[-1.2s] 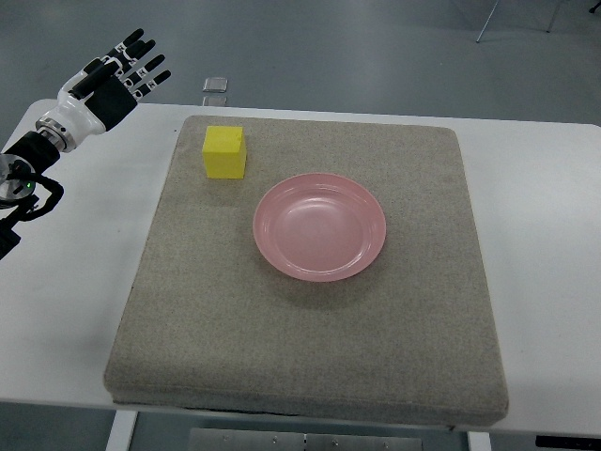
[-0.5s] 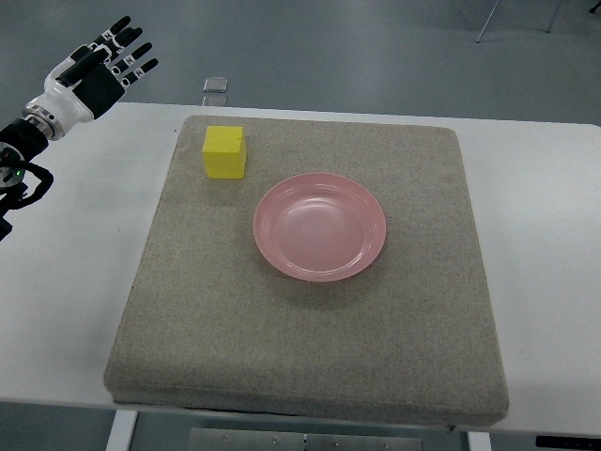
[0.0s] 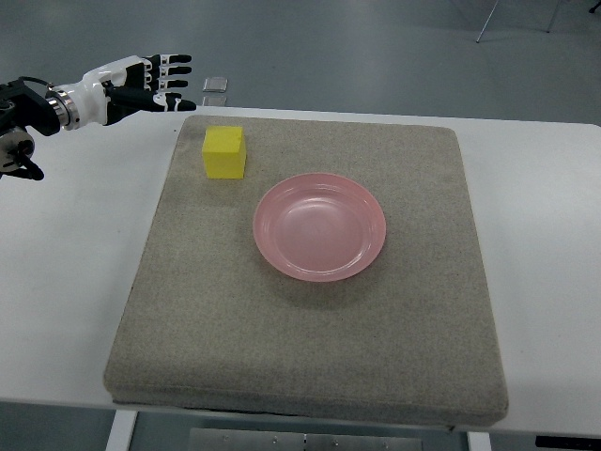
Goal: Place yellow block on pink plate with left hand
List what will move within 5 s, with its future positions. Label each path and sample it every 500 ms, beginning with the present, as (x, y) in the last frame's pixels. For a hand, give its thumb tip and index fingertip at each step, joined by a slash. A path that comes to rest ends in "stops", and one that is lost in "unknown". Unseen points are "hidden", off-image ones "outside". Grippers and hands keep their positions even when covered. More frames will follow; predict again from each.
yellow block: (224, 152) (224, 152) (224, 152) (230, 155) (260, 168) (290, 180) (303, 196) (312, 212) (316, 219) stops
black and white robot hand: (194, 106)/(190, 58) (208, 132)/(214, 85) (221, 158)/(238, 112) (237, 181)/(262, 137) (264, 192)/(288, 160) (292, 203)/(314, 182) (302, 218)/(338, 187) (307, 235)/(361, 187) (318, 192)/(366, 120) (275, 131)/(299, 85) (232, 71)/(232, 50)

